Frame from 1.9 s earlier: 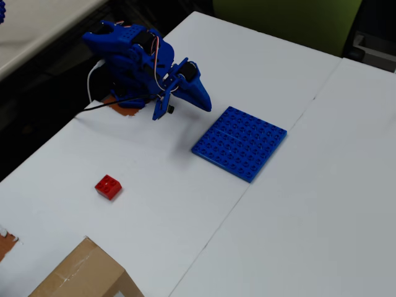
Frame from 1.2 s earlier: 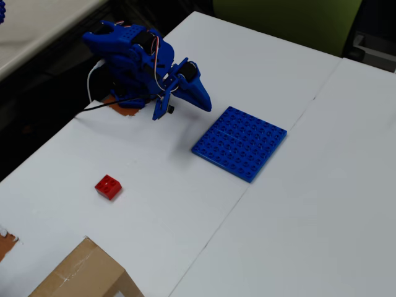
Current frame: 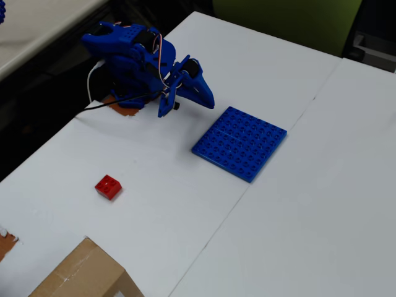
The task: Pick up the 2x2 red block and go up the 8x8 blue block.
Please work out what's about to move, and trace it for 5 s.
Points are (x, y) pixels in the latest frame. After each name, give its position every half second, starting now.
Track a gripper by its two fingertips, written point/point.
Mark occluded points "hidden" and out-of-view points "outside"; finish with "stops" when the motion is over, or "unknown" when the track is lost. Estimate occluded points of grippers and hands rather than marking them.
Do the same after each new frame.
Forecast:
gripper: (210, 111)/(210, 111) (211, 114)/(211, 114) (188, 103)/(188, 103) (149, 110)/(149, 109) (134, 132)/(135, 130) (119, 159)/(120, 157) (112, 175)/(116, 170) (103, 184)/(115, 173) (100, 192)/(116, 176) (101, 194)/(119, 176) (102, 195)/(114, 184)

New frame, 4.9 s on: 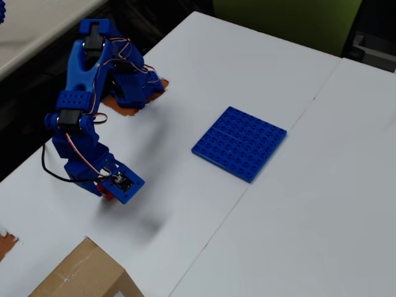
red 2x2 block: (108, 188) (112, 183) (129, 168) (158, 153) (184, 138) (205, 124) (225, 114) (233, 113) stops
gripper: (102, 195)/(116, 181) (105, 193)/(115, 182) (117, 172)/(126, 159) (157, 164)/(161, 152) (189, 145)/(186, 135) (213, 121)/(204, 113) (232, 116)/(221, 109) (240, 114)/(228, 108) stops

